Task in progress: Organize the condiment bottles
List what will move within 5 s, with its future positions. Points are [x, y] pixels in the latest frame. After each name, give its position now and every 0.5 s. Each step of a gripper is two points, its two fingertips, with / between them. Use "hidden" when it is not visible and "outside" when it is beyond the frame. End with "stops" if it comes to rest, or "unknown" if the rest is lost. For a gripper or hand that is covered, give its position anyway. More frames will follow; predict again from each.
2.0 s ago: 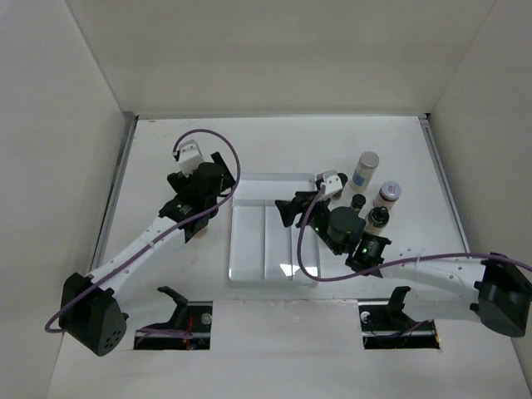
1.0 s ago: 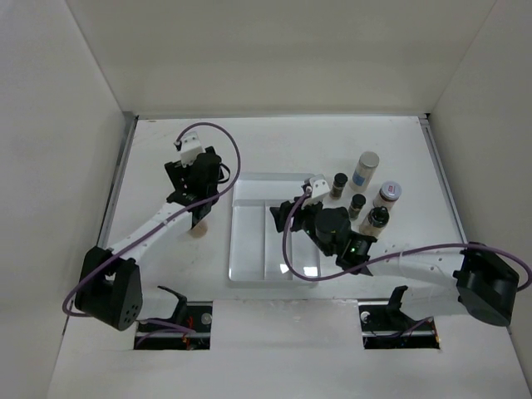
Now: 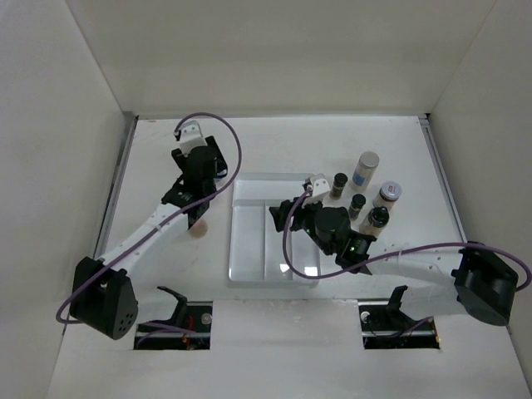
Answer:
tall blue-label jar: [214, 168] [247, 171] [248, 177] stops
tall blue-label jar: [364, 170] [364, 170] [364, 170] [364, 170] [364, 170] [364, 170] [362, 170] [306, 155] [283, 176] [277, 178] [277, 178]
robot's left gripper: [196, 159]/[214, 153] [233, 162]/[251, 159] [235, 164]/[259, 161] [228, 165]/[256, 160] [190, 188]/[213, 178] [196, 190]/[218, 180] [198, 192]/[219, 182] [202, 190]/[223, 182] stops
robot's right gripper: [270, 207]/[293, 198] [274, 203]/[297, 196] [278, 199]/[301, 192] [296, 192]/[300, 191] [314, 152]/[341, 155] [360, 151]/[387, 159] [360, 156]/[378, 161] [298, 145]/[318, 143] [275, 169]/[293, 166] [276, 166]/[303, 163] [330, 191]/[360, 195]

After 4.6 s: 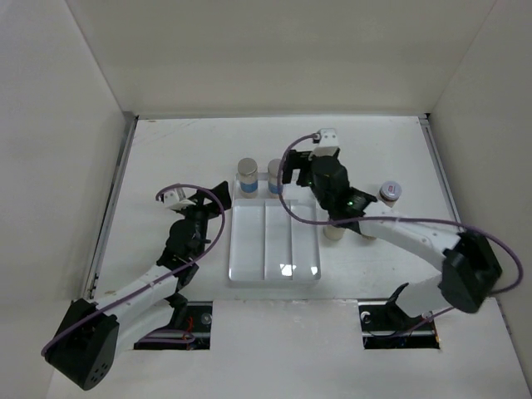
black-capped white bottle: [336, 224] [336, 224] [336, 224] hidden [303, 180] stops
small dark spice jar: hidden hidden [338, 185] hidden [338, 185] [338, 185] [338, 185] [338, 185] [321, 194] [298, 205] [277, 215]
robot's left gripper: [203, 189]/[225, 181] [204, 190]/[226, 182] [205, 190]/[227, 183] [207, 191]/[229, 184] [207, 191]/[229, 184] [208, 191]/[231, 184] [209, 190]/[231, 183] [210, 191]/[232, 184] stops
robot's right gripper: [284, 162]/[312, 160] [330, 198]/[360, 201] [325, 214]/[344, 214] [306, 176]/[327, 175] [297, 173]/[316, 172] [297, 163]/[322, 163] [334, 159]/[354, 164] [335, 176]/[350, 179] [333, 168]/[347, 171] [273, 206]/[286, 202] [267, 205]/[292, 198]

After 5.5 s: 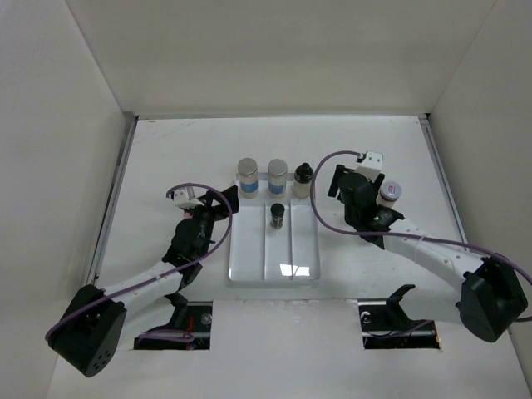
small dark spice jar: hidden hidden hidden [326, 209] [287, 237] [278, 239] stops
black-capped tan bottle: hidden [374, 223] [374, 223] hidden [374, 223] [374, 223] [374, 223] [374, 223] [371, 220] [362, 216] [335, 206]
robot's right gripper: [337, 179]/[362, 184] [349, 190]/[370, 196] [352, 193]/[365, 196] [324, 199]/[338, 199] [275, 230]/[287, 225] [265, 233]/[285, 224] [350, 181]/[357, 182] [369, 202]/[396, 213] [369, 204]/[389, 214] [364, 201]/[382, 209] [327, 184]/[346, 188]

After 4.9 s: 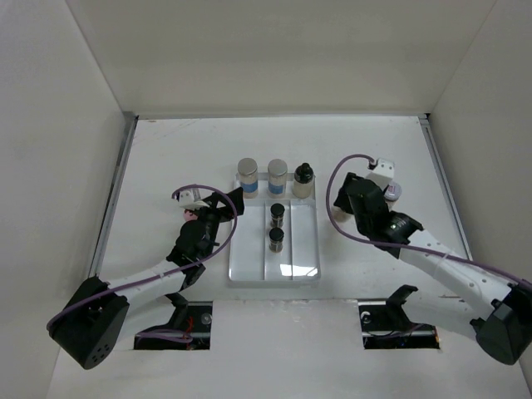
black-capped tan bottle: [346, 206] [307, 206] [303, 208] stops
short jar with red-marked silver lid: [387, 196] [387, 196] [387, 196] [387, 196] hidden hidden hidden hidden hidden [306, 239] [306, 239]
robot's left gripper: [218, 192]/[240, 187] [217, 191]/[239, 186] [217, 191]/[239, 186] [220, 193]/[243, 188] [223, 194]/[246, 190] [223, 194]/[246, 190] [223, 194]/[246, 190] [224, 195]/[246, 190] [221, 186]/[245, 181] [185, 194]/[211, 182] [175, 214]/[200, 203]
robot's right gripper: [341, 190]/[360, 195] [299, 192]/[317, 194] [293, 191]/[317, 193] [338, 169]/[366, 179] [383, 182]/[408, 197] [380, 183]/[397, 193] [344, 194]/[365, 199] [302, 230]/[323, 227] [293, 233]/[314, 227] [295, 212]/[323, 207] [306, 207]/[334, 205]

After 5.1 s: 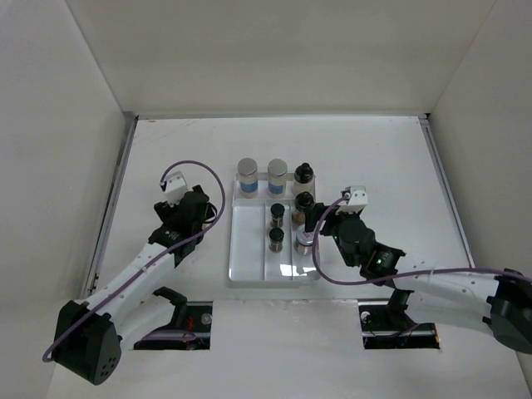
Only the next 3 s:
pink-capped spice bottle: [196, 224] [199, 221] hidden [251, 207] stops
robot's left gripper: [176, 215]/[200, 205] [184, 211]/[197, 205] [222, 187]/[237, 184] [239, 193]/[253, 191] [235, 195]/[256, 193] [217, 182]/[249, 176] [178, 204]/[203, 187]
robot's right gripper: [305, 208]/[333, 205] [304, 208]/[332, 206] [307, 205]/[334, 205] [308, 205]/[335, 205] [309, 205]/[336, 205] [311, 205]/[338, 205] [322, 200]/[349, 204]

